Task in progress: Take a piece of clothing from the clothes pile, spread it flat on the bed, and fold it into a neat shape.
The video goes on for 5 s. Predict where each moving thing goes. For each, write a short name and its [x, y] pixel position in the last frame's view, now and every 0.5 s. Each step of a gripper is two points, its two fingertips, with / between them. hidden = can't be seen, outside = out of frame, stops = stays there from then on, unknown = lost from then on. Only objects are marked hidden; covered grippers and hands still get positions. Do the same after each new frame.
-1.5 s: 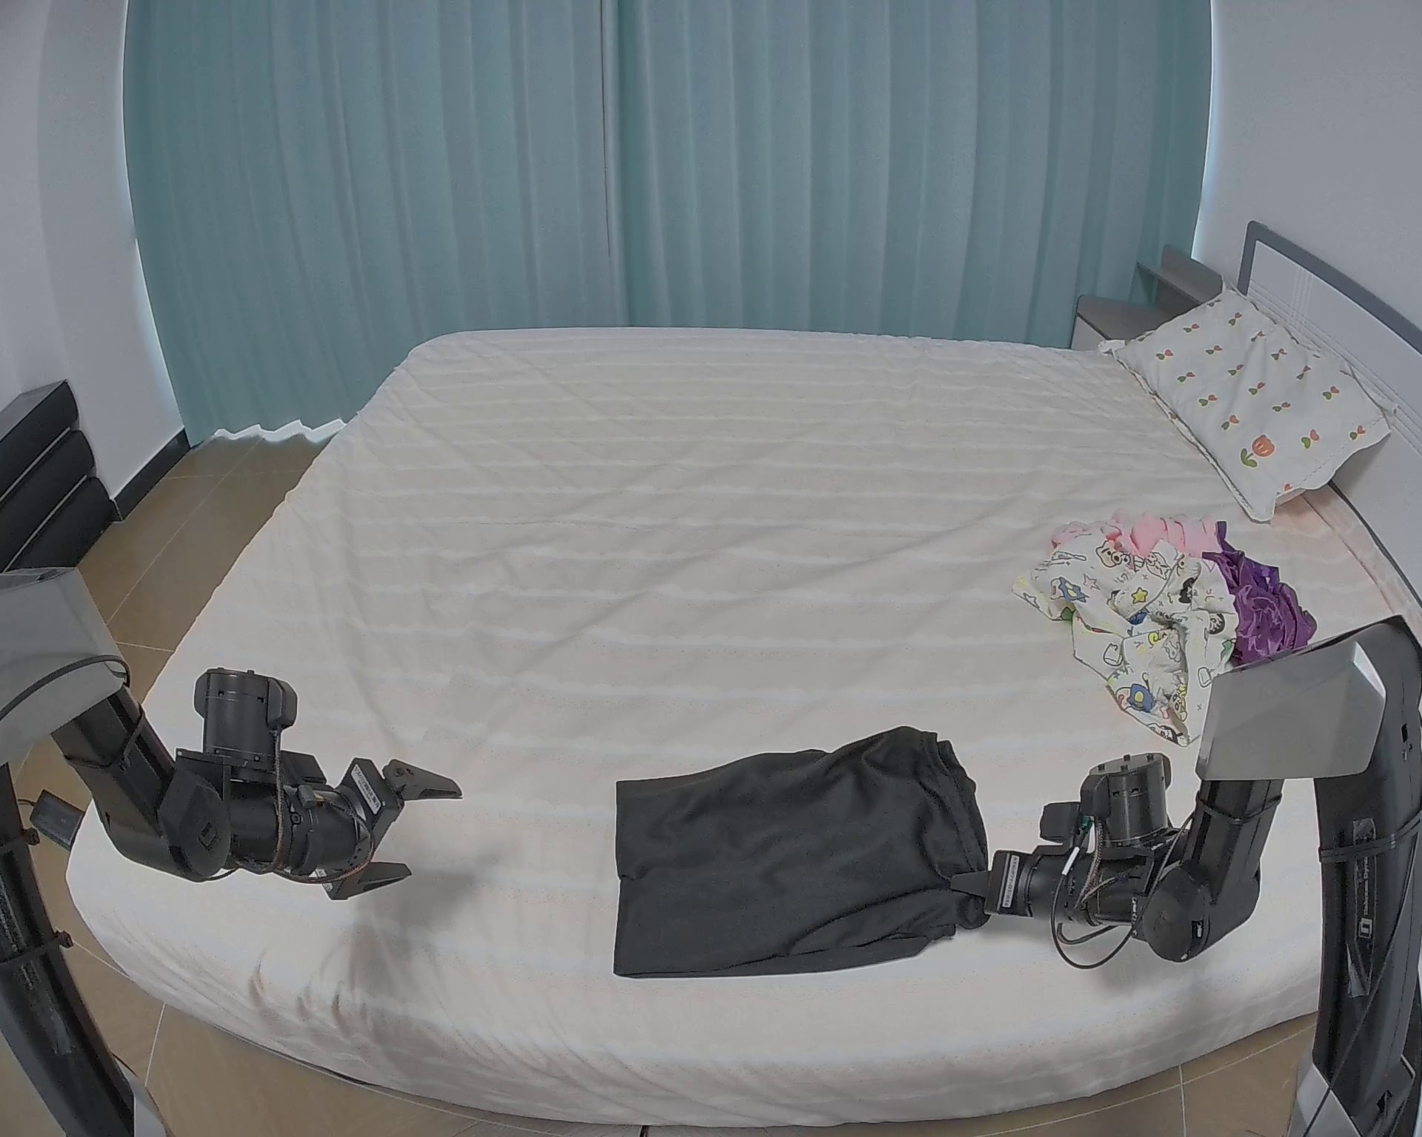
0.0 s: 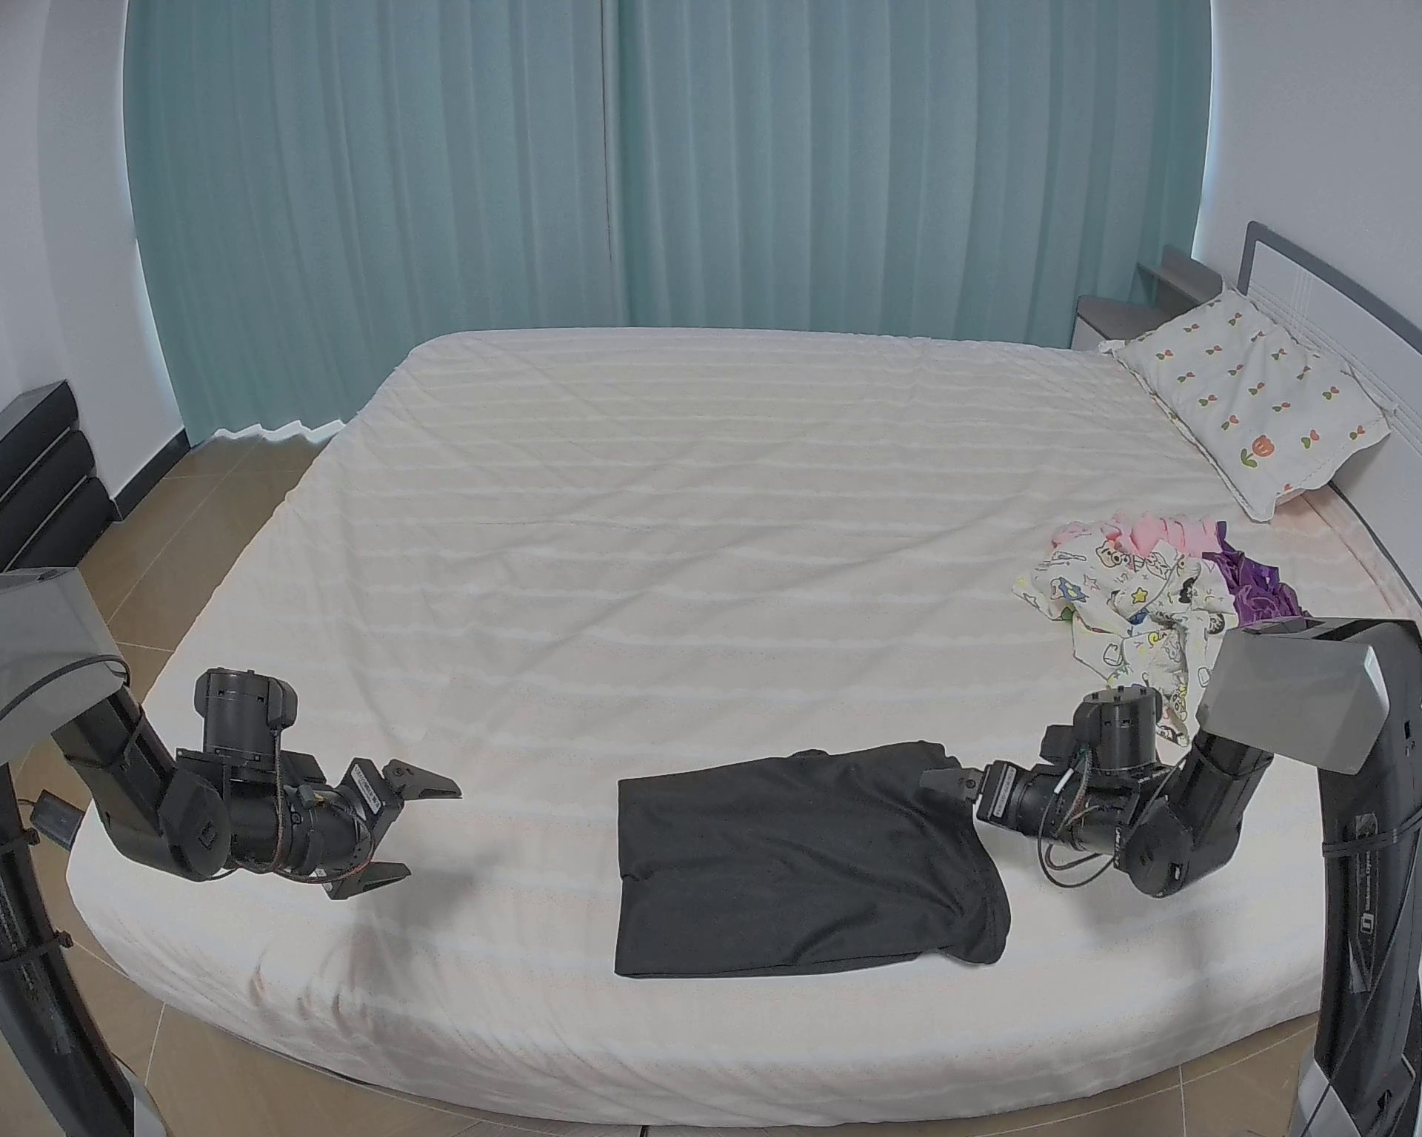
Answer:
robot's right gripper: [927, 778]/[990, 803] [934, 765]/[943, 770] [951, 753]/[955, 756] [938, 742]/[992, 786] [945, 852]/[1007, 878] [975, 921]/[979, 921] [985, 939]/[989, 940] [957, 857]/[1023, 873] [932, 730]/[995, 762] [952, 742]/[956, 745] [964, 737]/[967, 740]

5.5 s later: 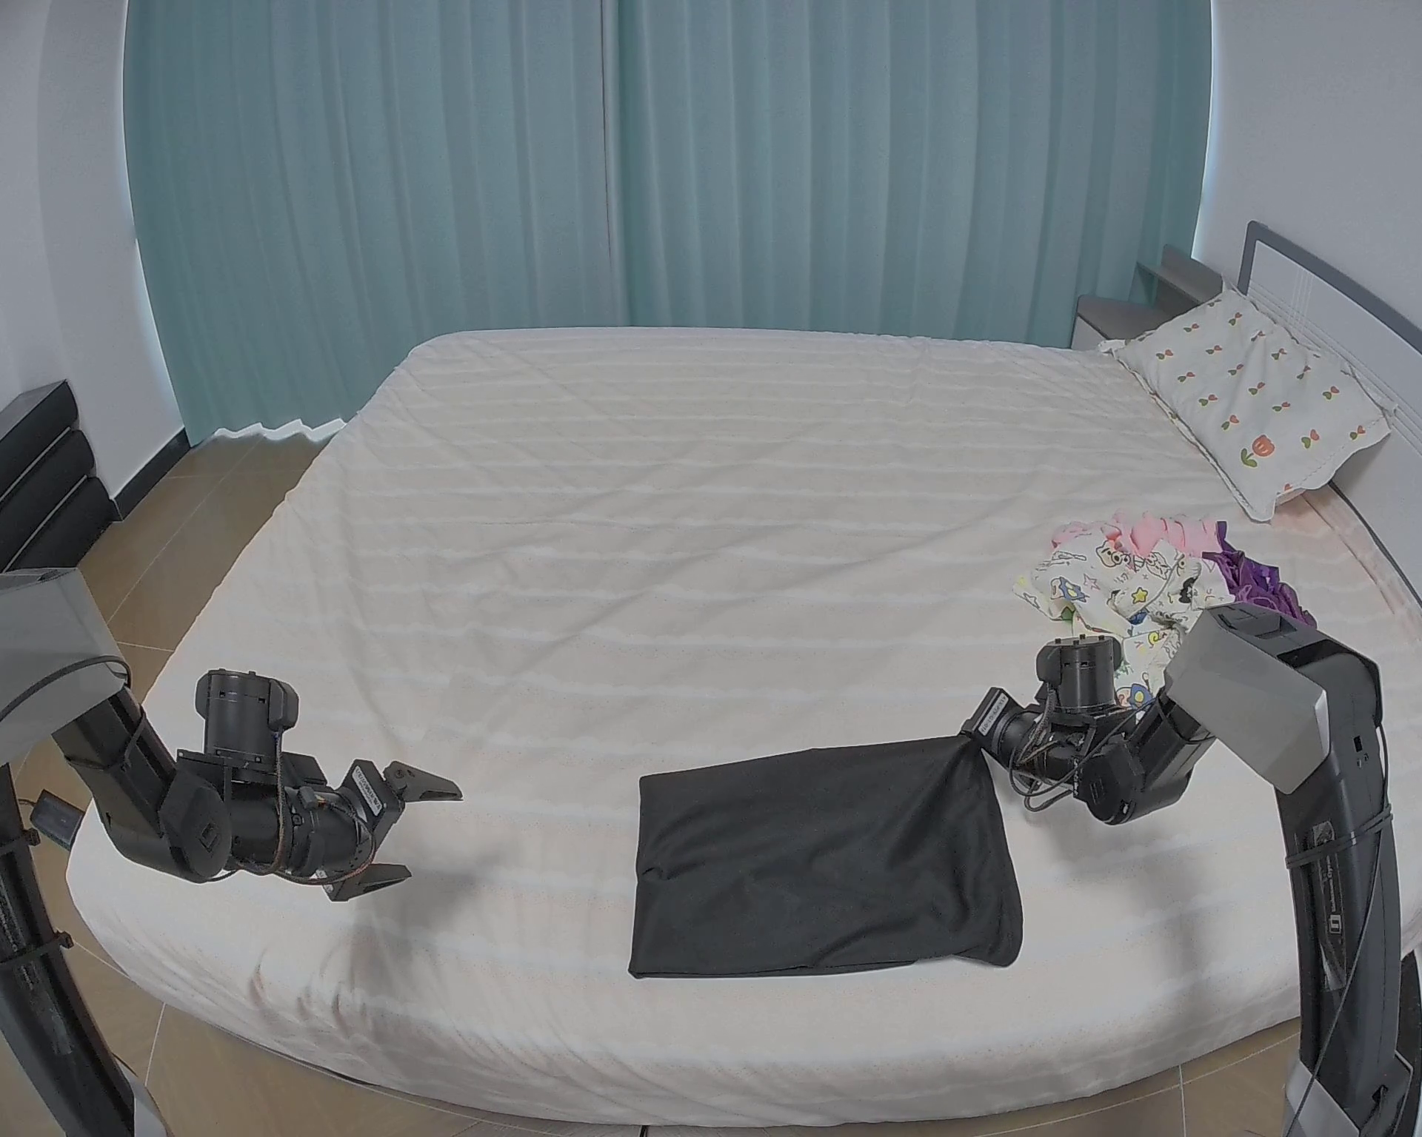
dark gray garment: [824, 859] [824, 859] [819, 859] [780, 859] [732, 864] stops
robot's left gripper: [406, 870]/[456, 793] [406, 870]/[456, 793] [441, 866]/[491, 784] [516, 860]/[584, 790] [512, 849]/[599, 821] [538, 858]/[627, 837] [563, 870]/[653, 852] [544, 857]/[637, 837] [542, 859]/[635, 841] [568, 873]/[659, 857] [575, 869]/[668, 853]
robot's right gripper: [969, 725]/[972, 728] [954, 701]/[1007, 751] [1004, 741]/[1053, 801] [1019, 746]/[1061, 812] [1014, 752]/[1057, 818] [1012, 755]/[1054, 820] [991, 771]/[1038, 831] [938, 800]/[995, 846] [945, 809]/[1000, 856] stops

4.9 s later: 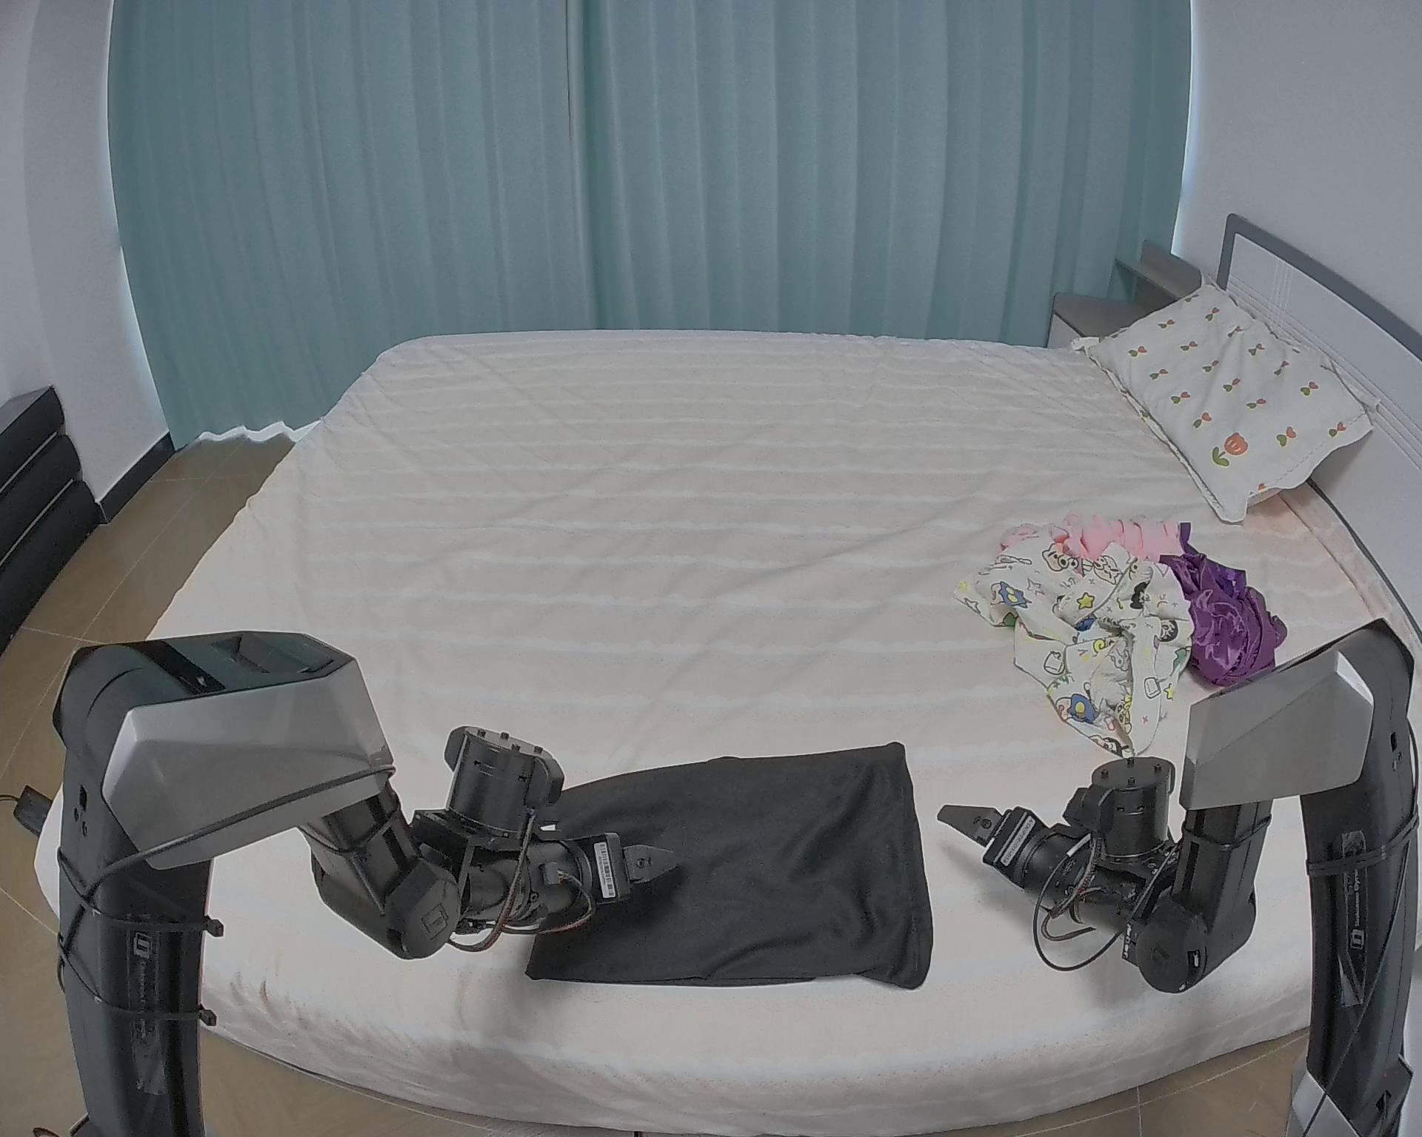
robot's left gripper: [576, 874]/[668, 859] [574, 858]/[668, 841] [578, 872]/[669, 856] [617, 872]/[623, 871] [596, 863]/[602, 862] [587, 859]/[594, 858] [570, 843]/[577, 842] [556, 841]/[562, 840] [546, 851]/[552, 849] [501, 869]/[585, 834] [477, 899]/[558, 859]
robot's right gripper: [946, 810]/[1000, 858] [947, 809]/[1001, 858] [949, 806]/[1002, 856] [953, 804]/[1005, 855] [956, 804]/[1007, 854] [956, 806]/[1007, 856] [955, 806]/[1006, 856] [955, 806]/[1006, 856] [953, 806]/[1005, 856] [944, 806]/[997, 855] [886, 784]/[947, 827]

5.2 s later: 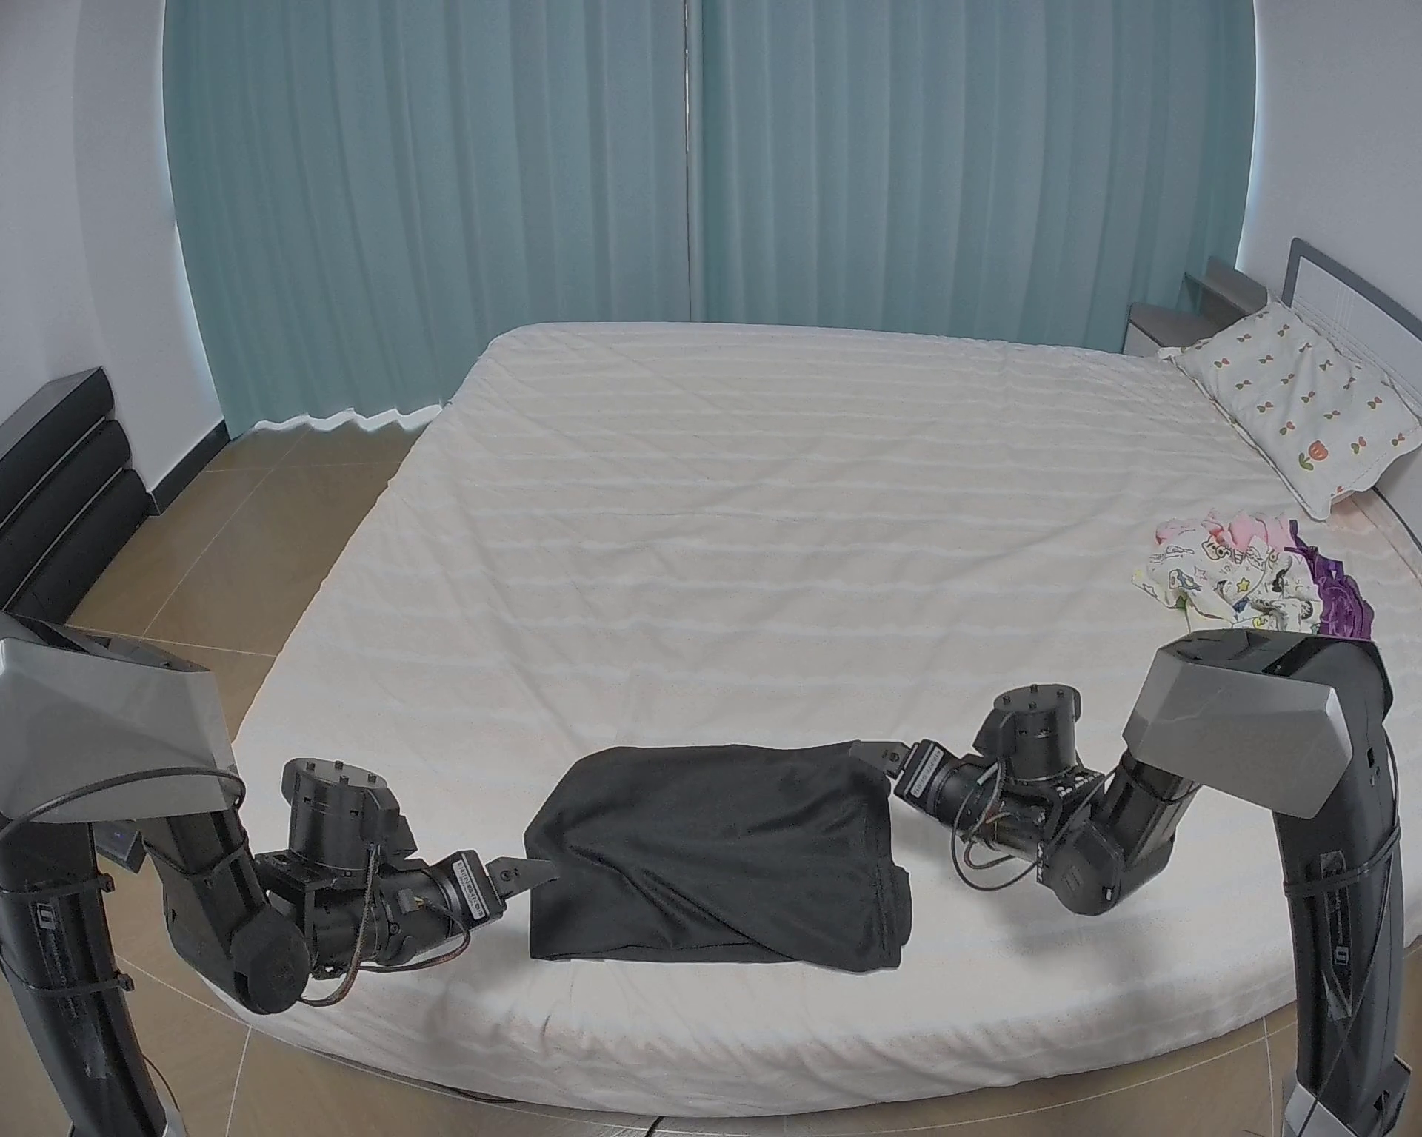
robot's left gripper: [471, 909]/[550, 870] [462, 919]/[537, 877] [460, 921]/[535, 878] [461, 924]/[536, 881] [461, 927]/[537, 884] [463, 930]/[538, 887] [463, 930]/[538, 888] [461, 927]/[536, 885] [460, 928]/[534, 886] [451, 901]/[525, 856] [353, 795]/[420, 742]
robot's right gripper: [860, 747]/[923, 791] [847, 739]/[858, 746] [876, 722]/[879, 724] [887, 707]/[891, 710] [866, 695]/[921, 731] [861, 799]/[927, 824] [840, 881]/[912, 884] [891, 906]/[895, 906] [903, 916]/[916, 915] [905, 872]/[977, 875] [1032, 739]/[1097, 764]

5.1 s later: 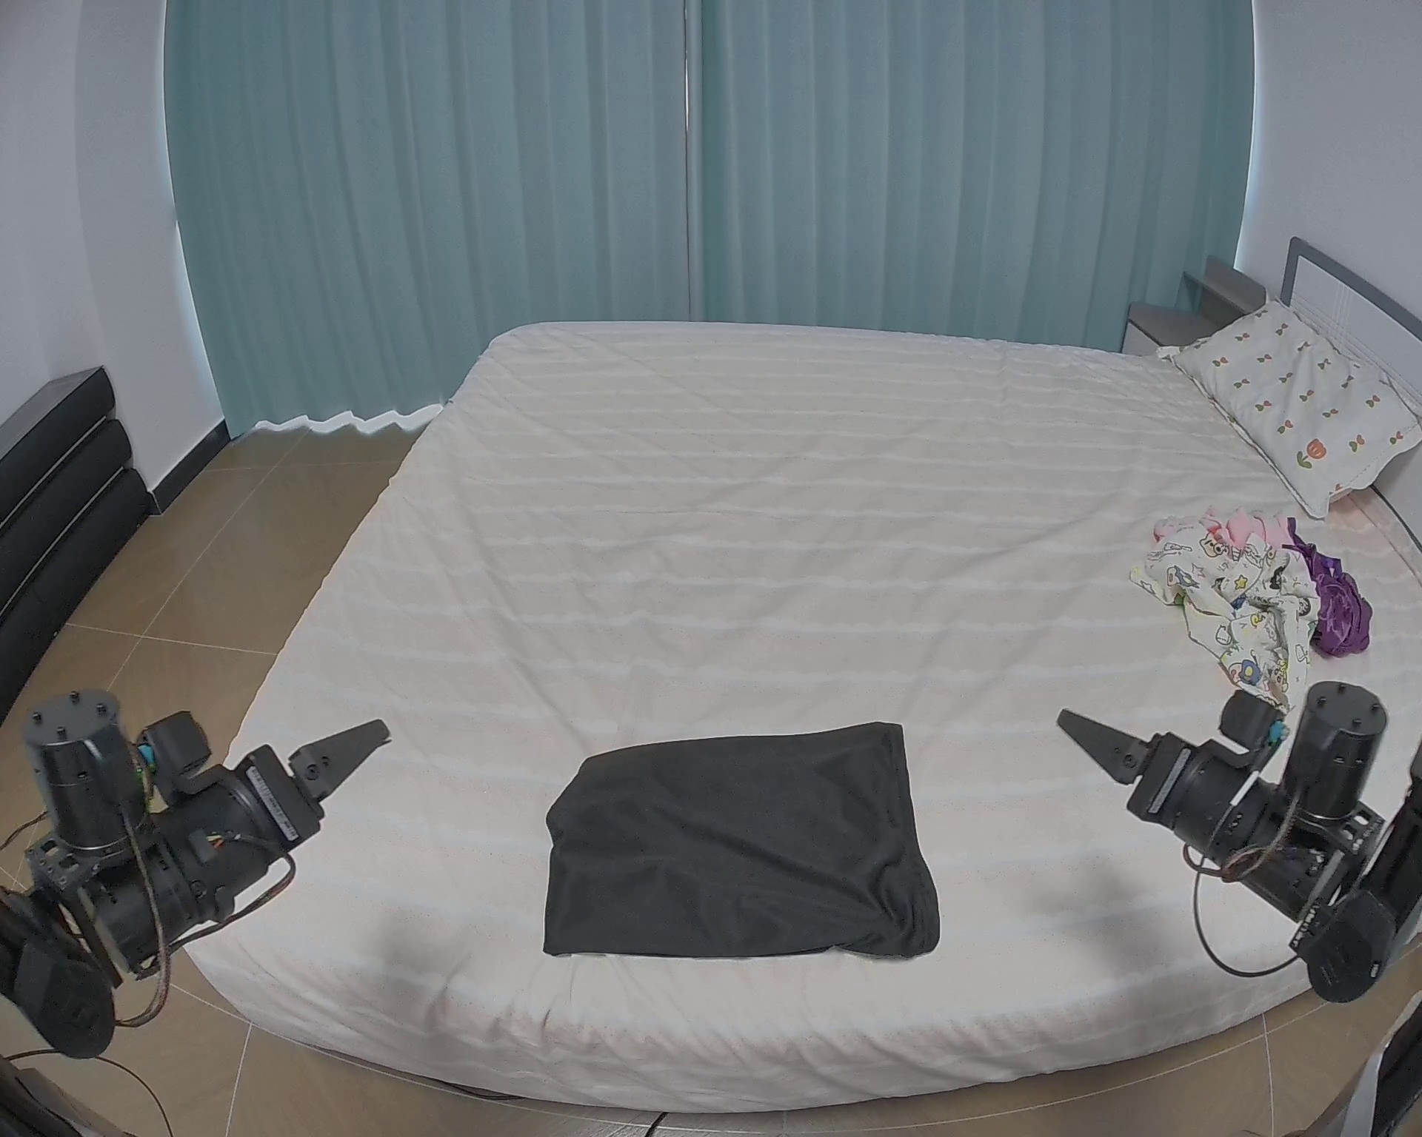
robot's left gripper: [317, 784]/[383, 731] [175, 803]/[233, 758] [86, 843]/[139, 817] [6, 890]/[78, 899] [9, 926]/[94, 943] [56, 939]/[153, 988] [71, 948]/[173, 1006] stops
robot's right gripper: [1064, 716]/[1126, 743] [1209, 692]/[1264, 716] [1314, 823]/[1361, 814] [1350, 932]/[1415, 890] [1375, 925]/outside [1350, 944]/outside [1357, 936]/outside [1337, 957]/[1420, 893] [1332, 962]/[1408, 908] stops

